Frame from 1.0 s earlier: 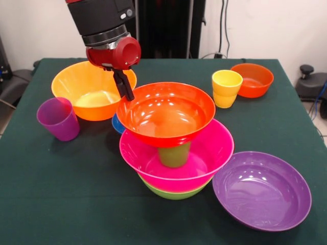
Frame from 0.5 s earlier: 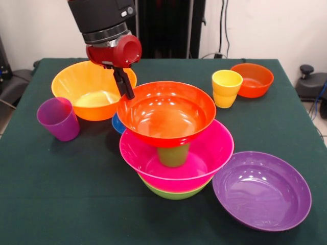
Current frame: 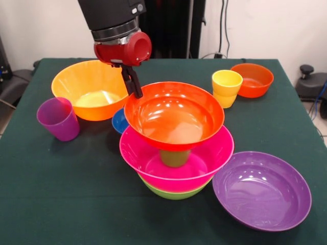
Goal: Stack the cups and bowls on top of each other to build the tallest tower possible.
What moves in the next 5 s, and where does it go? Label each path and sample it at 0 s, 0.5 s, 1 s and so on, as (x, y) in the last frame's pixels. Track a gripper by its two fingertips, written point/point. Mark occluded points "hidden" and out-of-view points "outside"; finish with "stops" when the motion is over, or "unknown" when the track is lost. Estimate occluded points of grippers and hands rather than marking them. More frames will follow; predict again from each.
large red-orange bowl: (174, 116) (173, 116) (168, 115) (159, 113) (158, 112) (158, 113) (158, 113) (158, 113) (157, 113) (156, 114) (165, 114)
gripper: (137, 97)/(137, 97) (136, 98)/(136, 98) (133, 101)/(126, 100) (130, 102)/(116, 99) (125, 99)/(112, 96) (125, 83)/(111, 81) (151, 88)/(135, 85) (163, 109)/(147, 105) (154, 122)/(139, 117) (151, 129)/(137, 123) (163, 130)/(148, 125)

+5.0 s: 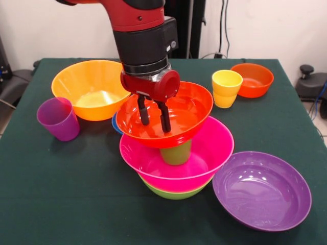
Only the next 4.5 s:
large red-orange bowl: (165, 114) (162, 117) (152, 118) (152, 118) (152, 118) (152, 118) (152, 118) (152, 118) (154, 119) (161, 119)
gripper: (163, 130)/(148, 125) (159, 135)/(145, 129) (152, 140)/(138, 133) (151, 138)/(137, 132) (156, 107)/(141, 101) (153, 98)/(138, 93) (173, 107)/(157, 101) (181, 115)/(165, 109) (181, 121)/(166, 115) (197, 120)/(181, 113)

